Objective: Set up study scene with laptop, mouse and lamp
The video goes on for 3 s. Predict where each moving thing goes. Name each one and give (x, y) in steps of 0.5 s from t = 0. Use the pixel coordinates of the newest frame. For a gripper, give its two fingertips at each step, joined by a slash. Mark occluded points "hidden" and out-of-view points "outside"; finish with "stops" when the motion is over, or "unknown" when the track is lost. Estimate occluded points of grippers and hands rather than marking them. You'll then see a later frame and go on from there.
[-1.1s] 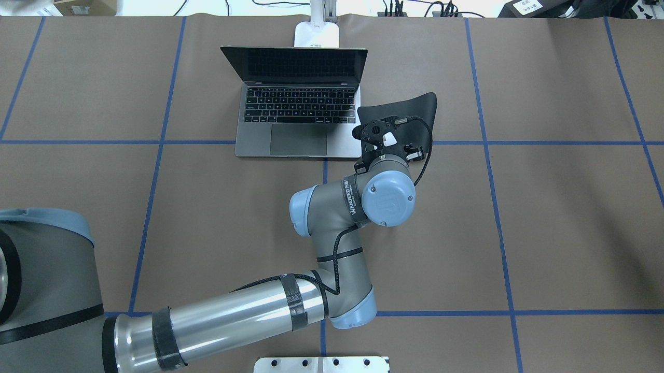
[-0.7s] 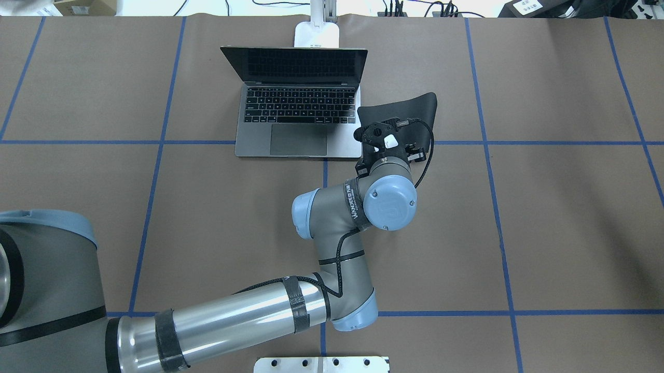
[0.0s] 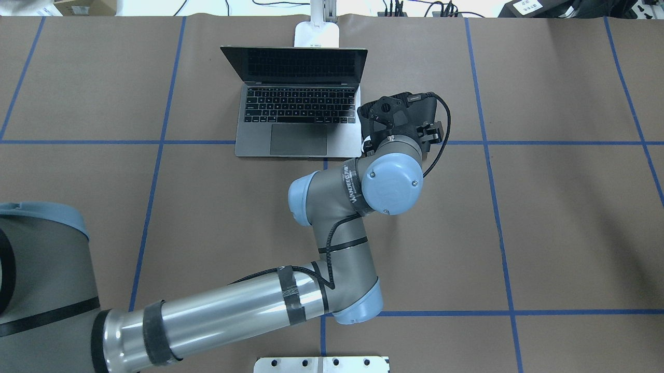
robot's left gripper: (383, 137)/(423, 127) (345, 151)/(387, 141) (271, 150)/(317, 145) (178, 136)/(224, 138) (80, 97)/(125, 102) outside/(19, 72) outside

